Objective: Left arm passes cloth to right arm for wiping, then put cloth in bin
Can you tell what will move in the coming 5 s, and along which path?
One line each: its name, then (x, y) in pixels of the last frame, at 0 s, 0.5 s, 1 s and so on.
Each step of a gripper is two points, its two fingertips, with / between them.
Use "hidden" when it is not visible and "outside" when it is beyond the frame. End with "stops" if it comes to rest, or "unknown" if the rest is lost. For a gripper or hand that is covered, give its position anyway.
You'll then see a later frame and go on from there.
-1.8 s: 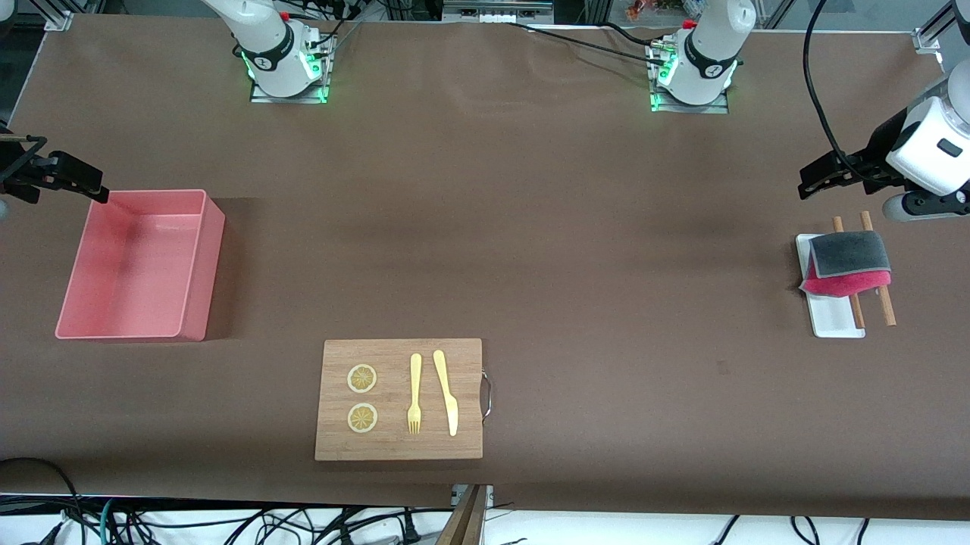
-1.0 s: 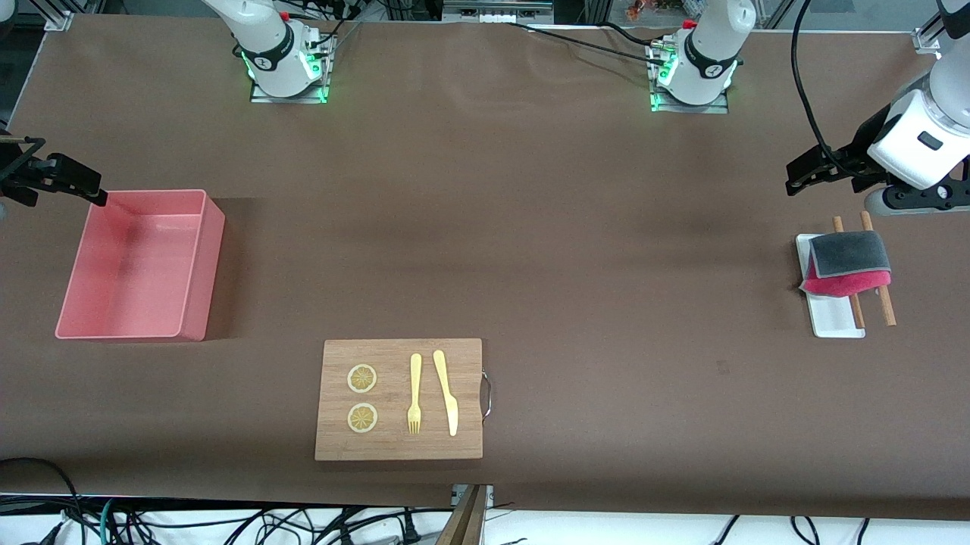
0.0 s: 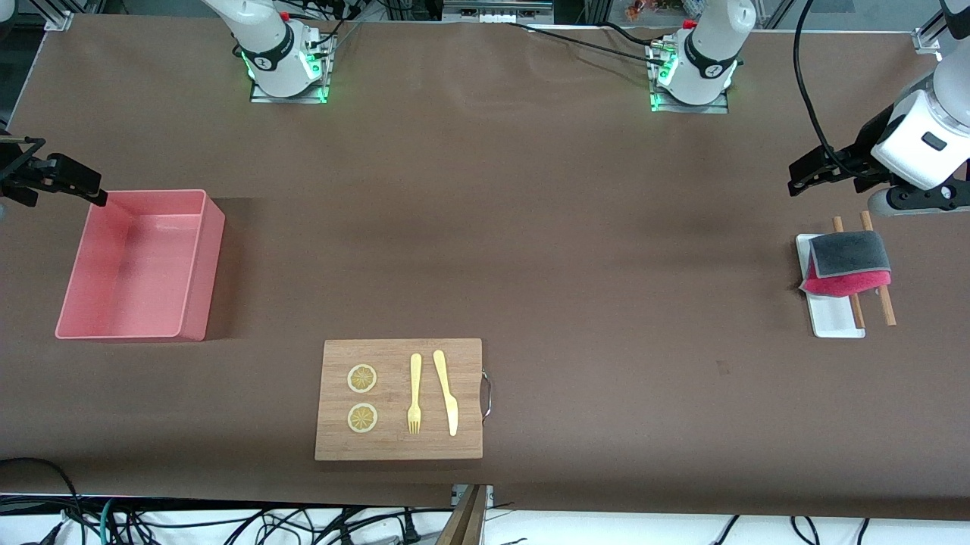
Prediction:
robot's left gripper: (791, 189)/(852, 185) (792, 189)/(853, 185) (792, 189)/(853, 185) (819, 207)/(878, 199) (864, 217)/(927, 210) (893, 247)/(938, 244) (871, 269)/(910, 265) (865, 271)/(892, 267) (872, 273)/(883, 272) stops
robot's right gripper: (38, 200)/(102, 201) (38, 200)/(102, 201) (38, 200)/(102, 201) (38, 201)/(102, 201) (41, 202)/(105, 201) (42, 202)/(106, 202) (44, 202)/(107, 202) (44, 203)/(107, 202) (44, 203)/(108, 202) (55, 207)/(117, 205) (59, 210)/(121, 209)

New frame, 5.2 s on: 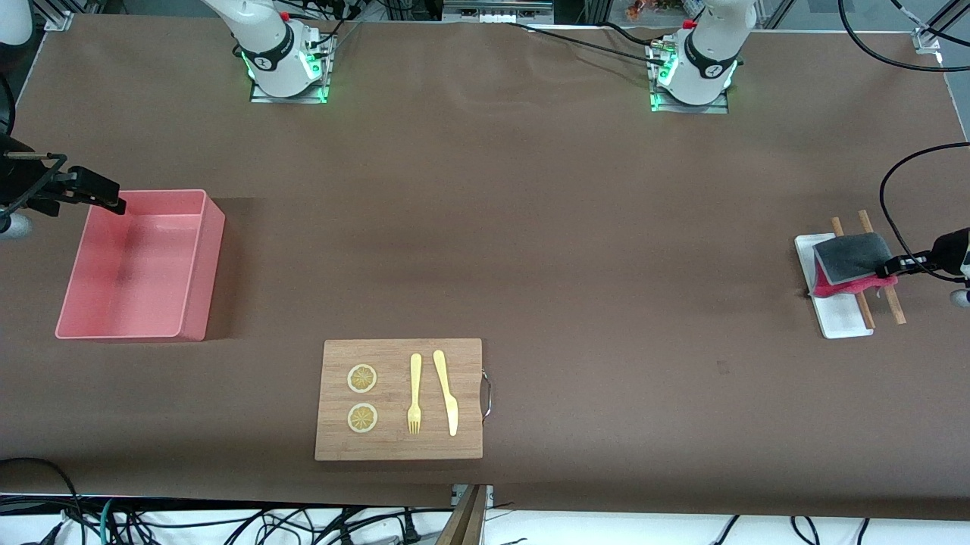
gray and pink cloth: (853, 263) (855, 264) (861, 268) (848, 264) (778, 261) (663, 260) (547, 259) (503, 265) (480, 273) (470, 277) (470, 278)
robot's left gripper: (877, 273)/(886, 272) (882, 272)/(890, 272) (888, 271)/(891, 271) (887, 268)/(889, 268) (811, 270)/(813, 270) (681, 252)/(683, 252) (551, 260)/(553, 259) (496, 268)/(498, 266) (483, 277)/(485, 274) stops
robot's right gripper: (60, 210)/(121, 209) (59, 212)/(120, 211) (63, 214)/(124, 213) (63, 214)/(124, 213) (104, 223)/(158, 225) (195, 249)/(242, 259) (281, 259)/(324, 276) (339, 278)/(377, 300) (381, 275)/(415, 298) (409, 275)/(440, 300) (413, 274)/(443, 300)

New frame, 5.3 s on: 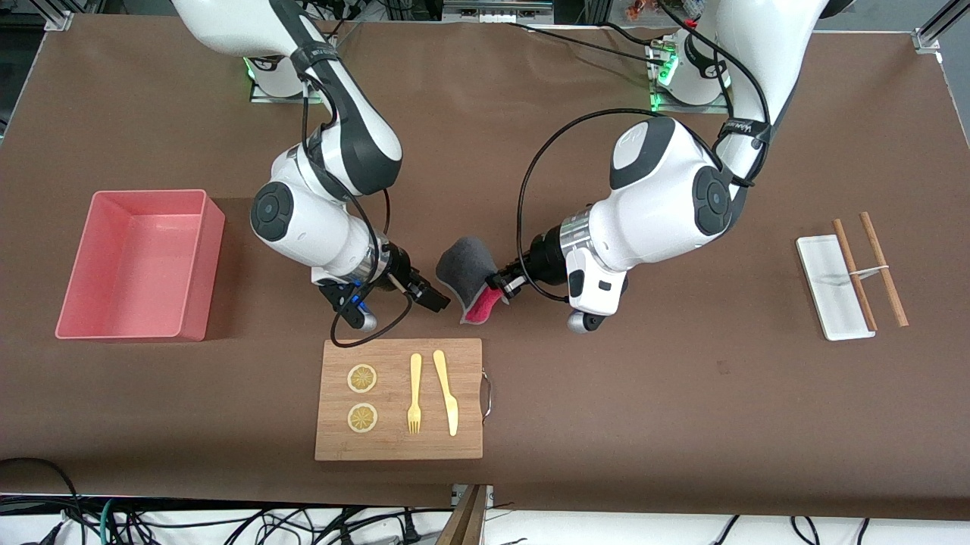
robot's right gripper: (416, 277)/(445, 303) (424, 284)/(451, 311) (437, 283)/(463, 310) (436, 285)/(461, 312) (448, 278)/(474, 305) (458, 277)/(478, 301) (440, 274)/(464, 303) (424, 261)/(450, 291) (439, 249)/(458, 289) (440, 252)/(456, 292) (458, 258)/(467, 282)

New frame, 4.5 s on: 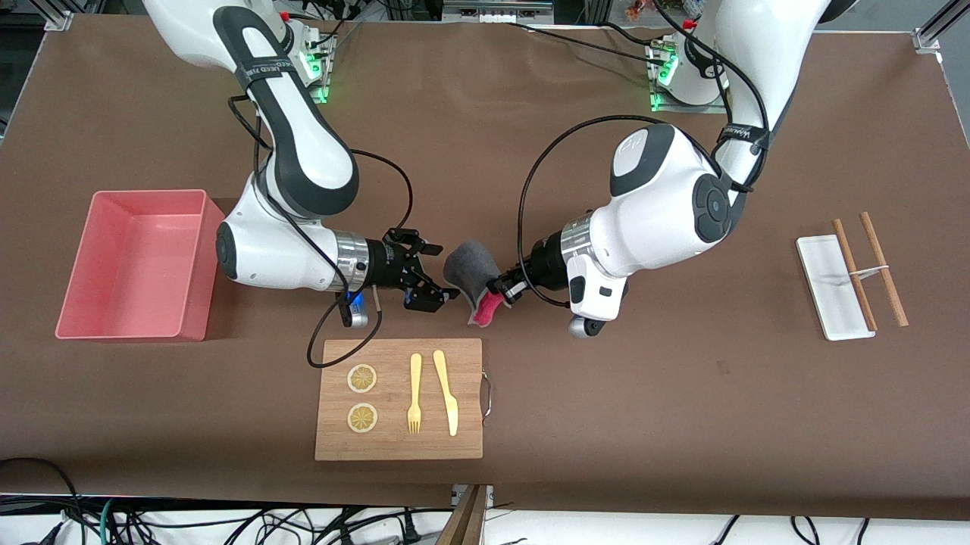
gray and pink cloth: (474, 279) (478, 279) (477, 279) (470, 286) (461, 292) (453, 288) (437, 283) (372, 277) (324, 276) (307, 274) (350, 275)
robot's left gripper: (484, 285)/(486, 283) (484, 285)/(486, 283) (484, 285)/(486, 283) (483, 287)/(488, 283) (488, 306)/(514, 279) (595, 305)/(625, 271) (679, 248)/(719, 222) (741, 192)/(790, 173) (763, 208)/(815, 194) (795, 217)/(850, 207) (822, 209)/(880, 199)
robot's right gripper: (440, 252)/(456, 292) (459, 259)/(467, 281) (462, 270)/(463, 271) (448, 282)/(448, 283) (443, 272)/(444, 272) (436, 257)/(436, 258) (395, 259)/(395, 259) (318, 269)/(319, 269) (242, 277)/(243, 278) (279, 280)/(280, 280) (352, 282)/(353, 283)

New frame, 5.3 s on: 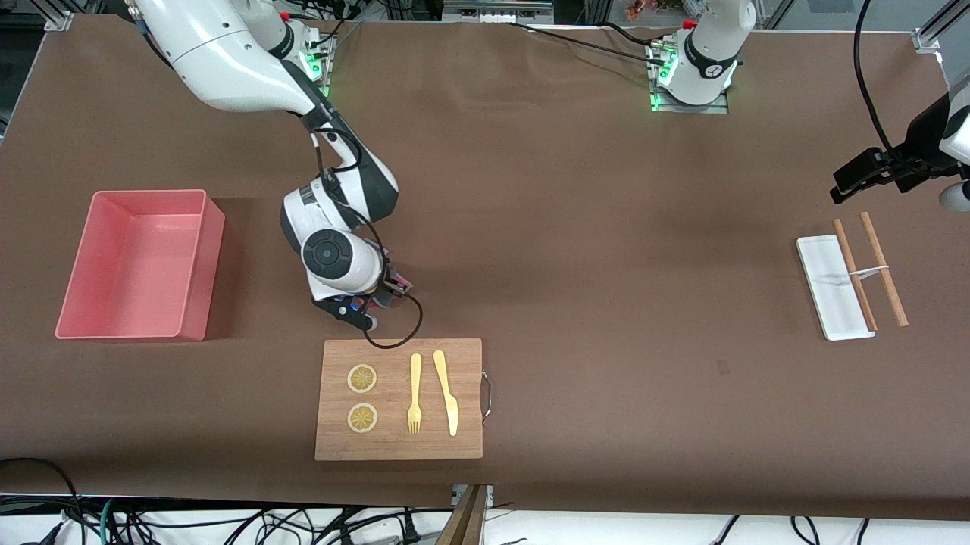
gray and pink cloth: (379, 277) (433, 277) (411, 280) (341, 282) (271, 278) (163, 245) (125, 239) (150, 251) (165, 259) stops
robot's right gripper: (384, 283)/(385, 284) (430, 284)/(431, 284) (362, 284)/(362, 284) (283, 284)/(284, 285) (237, 273)/(238, 273) (118, 223)/(119, 223) (53, 219)/(54, 219) (109, 237)/(110, 237) (127, 265)/(129, 265) (71, 278)/(108, 276) (7, 227)/(72, 220)

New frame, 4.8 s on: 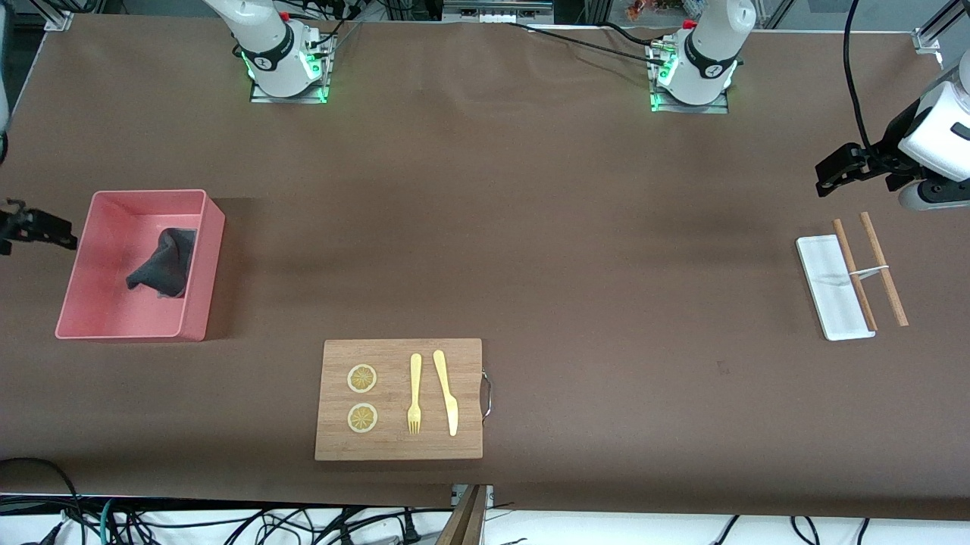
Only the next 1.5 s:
robot's right gripper: (11, 248)/(72, 243) (22, 201)/(87, 192) outside/(65, 184) (32, 171)/(96, 170)

